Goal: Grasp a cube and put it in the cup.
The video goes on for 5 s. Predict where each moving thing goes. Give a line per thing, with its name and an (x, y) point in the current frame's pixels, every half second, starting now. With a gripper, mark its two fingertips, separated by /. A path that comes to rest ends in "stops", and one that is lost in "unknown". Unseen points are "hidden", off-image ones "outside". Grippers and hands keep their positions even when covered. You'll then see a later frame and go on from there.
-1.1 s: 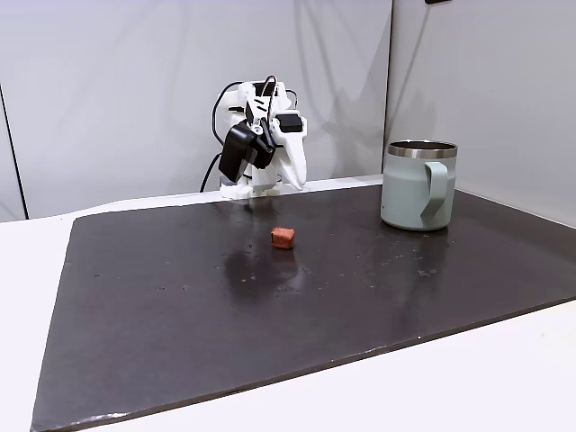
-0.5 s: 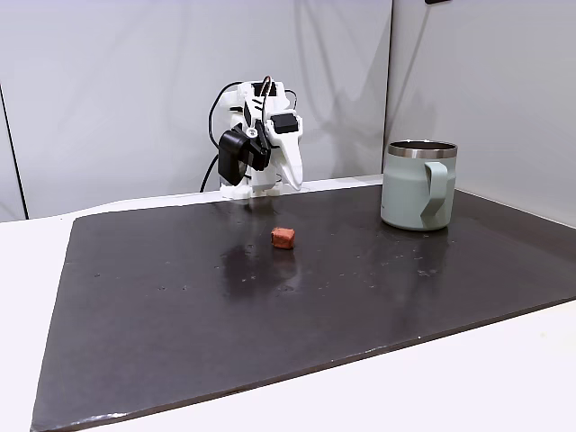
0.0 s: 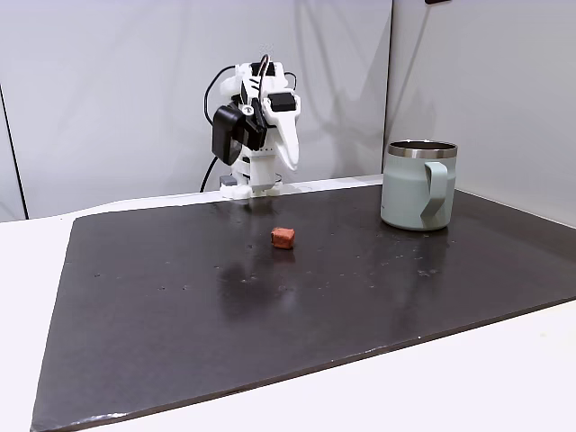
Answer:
small red cube: (283, 238) (283, 238) (283, 238) (283, 238) (283, 238) (283, 238) (284, 237) (286, 225) (292, 169) (318, 115) (407, 101)
gripper: (290, 170)/(290, 170) (274, 168)/(274, 168) (278, 197)/(278, 197) (281, 208)/(273, 210) (279, 222)/(261, 234) (281, 239)/(262, 254) (282, 248)/(269, 259) (281, 247)/(278, 250) (287, 171)/(284, 171) (308, 120)/(306, 118) (415, 111)/(419, 108)

